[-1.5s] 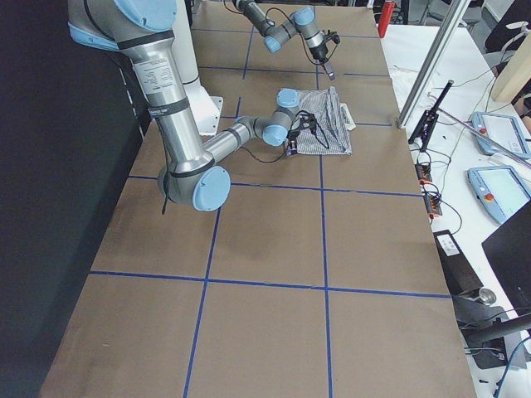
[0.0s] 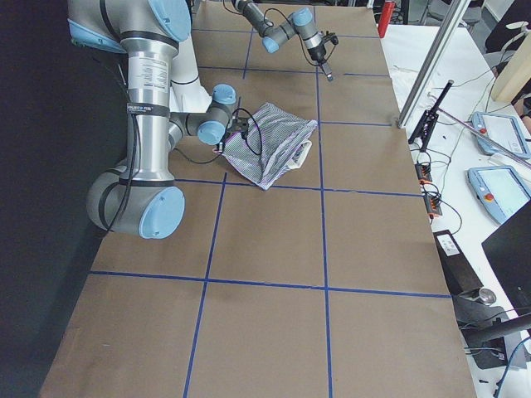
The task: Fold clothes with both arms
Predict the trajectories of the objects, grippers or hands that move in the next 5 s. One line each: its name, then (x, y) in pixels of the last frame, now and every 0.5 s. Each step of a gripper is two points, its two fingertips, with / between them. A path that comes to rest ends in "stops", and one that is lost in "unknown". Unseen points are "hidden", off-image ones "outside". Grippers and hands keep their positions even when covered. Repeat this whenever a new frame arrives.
striped shirt: (269, 145) (267, 146) (265, 146) (264, 147) (264, 147) (264, 147) (264, 147) (263, 147) (272, 141) (287, 131) (303, 121)
robot's left gripper: (327, 75)/(331, 82) (320, 79)/(324, 85) (284, 87)/(290, 93) (267, 97)/(274, 105) (267, 102)/(275, 109) (265, 103)/(272, 111) (262, 105)/(269, 112) (265, 108)/(265, 109) (281, 101)/(281, 101) (316, 98)/(317, 99) (344, 100)/(345, 100)
robot's right gripper: (225, 153)/(225, 153) (216, 139)/(216, 146) (247, 117)/(246, 135) (256, 116)/(255, 135) (257, 116)/(256, 134) stops

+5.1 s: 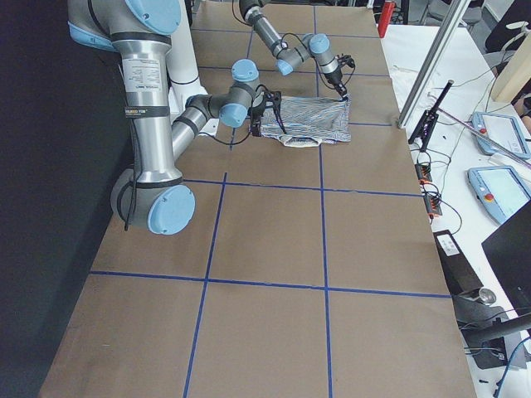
robot's left gripper: (346, 100)/(346, 100) (351, 92)/(354, 97) (344, 83)/(349, 91) (330, 75)/(334, 82) stops
robot's right gripper: (261, 117)/(259, 136) (263, 119)/(261, 137) (268, 119)/(267, 137) (268, 116)/(267, 129) (268, 116)/(267, 127) (266, 123)/(264, 132) (262, 130)/(261, 138) (257, 141)/(257, 148) (280, 123)/(281, 133) (297, 114)/(299, 126) (297, 121)/(298, 128)

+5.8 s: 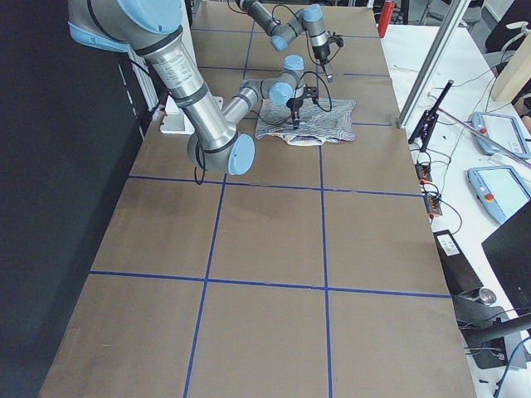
robot's right gripper: (295, 123)/(296, 129) (293, 125)/(294, 131) (291, 128)/(291, 131) (293, 127)/(293, 127) (291, 135)/(291, 135) (286, 136)/(287, 147) (304, 117)/(305, 130) (323, 122)/(325, 133) (323, 128)/(326, 138) (320, 128)/(323, 138) (319, 131)/(322, 142)

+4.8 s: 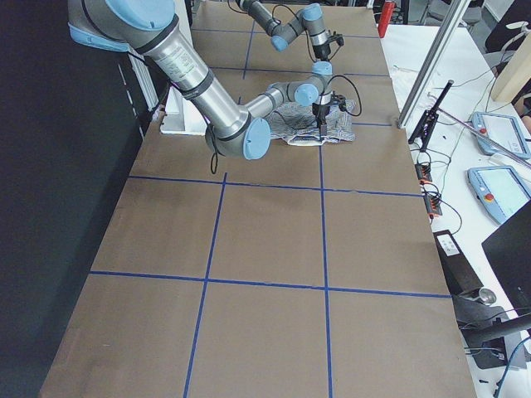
robot's left gripper: (328, 76)/(331, 82) (328, 76)/(331, 82) (328, 76)/(331, 82) (328, 76)/(330, 82) (314, 69)/(316, 73) (286, 74)/(292, 78) (269, 87)/(277, 95) (266, 88)/(275, 96) (263, 90)/(271, 98) (262, 91)/(269, 99) (265, 96)/(267, 98)
robot's right gripper: (319, 129)/(322, 140) (321, 136)/(324, 147) (312, 143)/(316, 153) (321, 125)/(326, 135) (318, 112)/(322, 125) (301, 108)/(302, 123) (296, 107)/(296, 123) stops

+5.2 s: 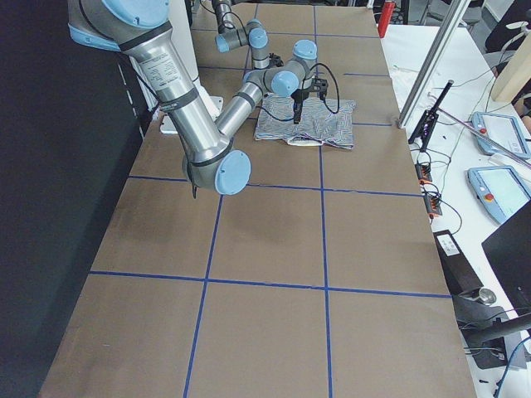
robot's right gripper: (297, 108)/(296, 123) (294, 107)/(292, 122) (281, 106)/(273, 119) (272, 113)/(259, 123) (273, 122)/(260, 131) (273, 126)/(260, 135) (270, 128)/(257, 137) (267, 131)/(261, 135) (266, 130)/(262, 133) (266, 128)/(265, 128) (265, 127)/(265, 128)

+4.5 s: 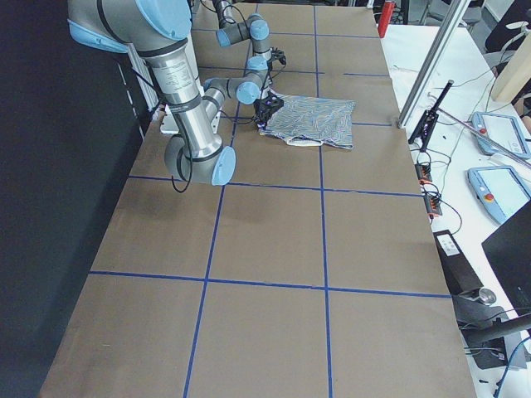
striped shirt: (307, 119) (304, 118) (294, 115) (289, 112) (297, 113) (304, 112) (312, 112) (317, 112) stops
robot's left gripper: (268, 93)/(268, 93) (263, 91)/(264, 91) (241, 86)/(241, 86) (241, 82)/(241, 83) (273, 76)/(273, 77) (290, 83)/(290, 83) (298, 82)/(298, 82) (329, 72)/(334, 76) (329, 66)/(336, 71) (331, 41)/(333, 47) outside/(326, 7)
robot's right gripper: (265, 128)/(265, 129) (266, 127)/(265, 128) (252, 121)/(252, 121) (261, 114)/(260, 115) (292, 107)/(292, 108) (315, 108)/(314, 109) (327, 108)/(326, 108) (353, 100)/(347, 109) (356, 98)/(348, 113) (356, 126)/(355, 143) (338, 211)/(344, 234)

